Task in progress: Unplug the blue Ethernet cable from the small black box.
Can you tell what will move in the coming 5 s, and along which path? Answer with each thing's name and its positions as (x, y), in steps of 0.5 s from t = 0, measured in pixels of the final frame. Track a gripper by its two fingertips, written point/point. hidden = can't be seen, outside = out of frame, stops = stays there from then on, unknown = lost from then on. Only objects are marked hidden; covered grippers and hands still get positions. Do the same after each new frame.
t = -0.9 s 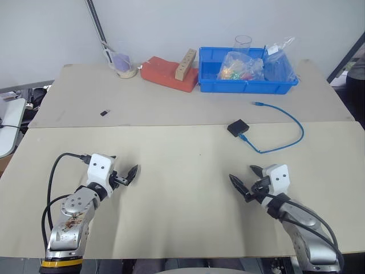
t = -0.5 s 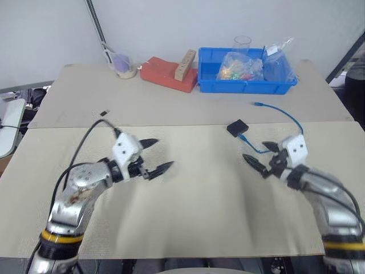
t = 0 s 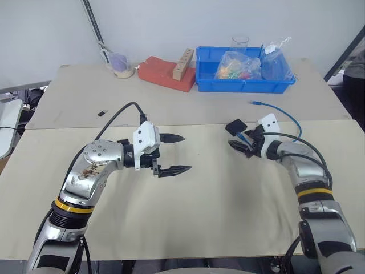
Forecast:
small black box: (238, 128) (230, 131) (194, 136) (181, 140) (182, 144) (182, 147) (184, 145) (184, 146) (172, 149) (167, 140) (163, 136)
blue Ethernet cable: (277, 130) (273, 129) (252, 131) (244, 132) (245, 139) (245, 141) (246, 140) (246, 140) (261, 142) (265, 144) (265, 145)
left gripper: (185, 139)/(192, 167) (184, 138)/(191, 165) (187, 130)/(191, 147) (188, 133)/(191, 138) (189, 140)/(191, 145) (189, 143)/(192, 148) (191, 142)/(194, 147) (191, 142)/(193, 147) (179, 147)/(181, 151) (173, 135)/(176, 140) (165, 130)/(175, 137)
right gripper: (228, 142)/(242, 132) (232, 140)/(234, 136) (204, 138)/(204, 143) (192, 137)/(193, 145) (197, 153)/(198, 139) (196, 155)/(197, 143) (194, 155)/(195, 145) (195, 154)/(196, 148) (220, 165)/(221, 163) (218, 158)/(226, 140) (211, 145)/(225, 125)

